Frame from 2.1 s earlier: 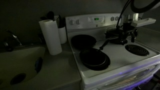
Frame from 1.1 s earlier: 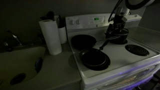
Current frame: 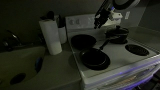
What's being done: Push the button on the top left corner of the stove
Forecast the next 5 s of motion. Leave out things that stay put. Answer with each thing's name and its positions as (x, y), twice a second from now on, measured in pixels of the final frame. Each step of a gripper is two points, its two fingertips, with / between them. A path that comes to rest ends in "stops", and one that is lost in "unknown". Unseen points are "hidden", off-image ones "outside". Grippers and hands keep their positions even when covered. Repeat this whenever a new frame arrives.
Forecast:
gripper: (99, 28)/(95, 29) (94, 28)/(94, 28) (94, 28)/(94, 28) (94, 27)/(94, 27) (87, 25)/(87, 25) (80, 26)/(80, 26) (75, 25)/(75, 25) (74, 25)/(74, 25) (70, 21)/(70, 21) (70, 19)/(70, 19) (70, 18)/(70, 18)

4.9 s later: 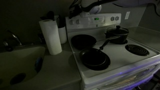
gripper: (70, 18)/(70, 18) (68, 18)/(68, 18) (68, 20)/(68, 20) (68, 20)/(68, 20) (69, 20)/(69, 20) (69, 20)/(69, 20) (69, 17)/(69, 17) (69, 15)/(69, 15) (70, 19)/(70, 19) (70, 19)/(70, 19) (72, 20)/(72, 20)

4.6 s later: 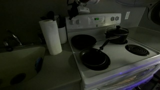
gripper: (70, 19)/(70, 19) (72, 20)/(72, 20) (71, 21)/(71, 21) (71, 21)/(71, 21) (70, 19)/(70, 19) (70, 20)/(70, 20) (70, 20)/(70, 20) (70, 20)/(70, 20) (68, 16)/(68, 16) (67, 14)/(67, 14) (69, 13)/(69, 13)

